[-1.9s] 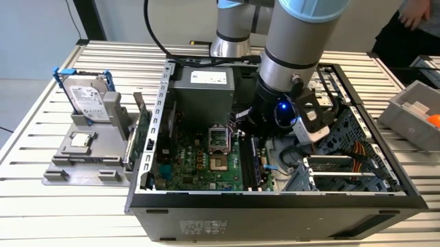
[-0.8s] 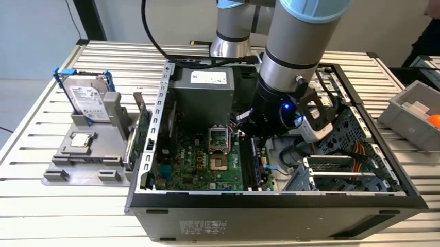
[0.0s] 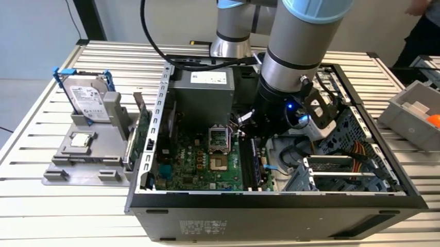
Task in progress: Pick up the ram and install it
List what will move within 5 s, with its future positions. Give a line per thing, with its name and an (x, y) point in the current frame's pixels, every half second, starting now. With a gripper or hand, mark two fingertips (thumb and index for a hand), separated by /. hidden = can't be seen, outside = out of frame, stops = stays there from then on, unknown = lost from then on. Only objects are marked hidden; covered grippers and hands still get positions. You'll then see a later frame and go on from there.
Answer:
human hand: (406, 12)/(413, 16) (405, 16)/(413, 20) (405, 20)/(413, 23) (405, 25)/(413, 27) (405, 29)/(413, 31) (413, 37)/(420, 39) (408, 33)/(414, 37) (402, 29)/(408, 35) outside outside outside

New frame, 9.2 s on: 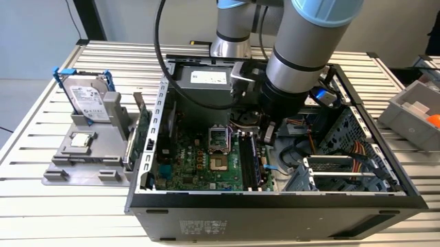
gripper: (261, 142)/(261, 142) (260, 142)/(260, 142) (260, 142)/(260, 142) (260, 143)/(260, 143) (259, 144)/(259, 144) (259, 144)/(259, 144) (258, 147)/(258, 147) (257, 149)/(257, 149) (257, 151)/(257, 151) (256, 152)/(256, 152) (258, 148)/(258, 148)

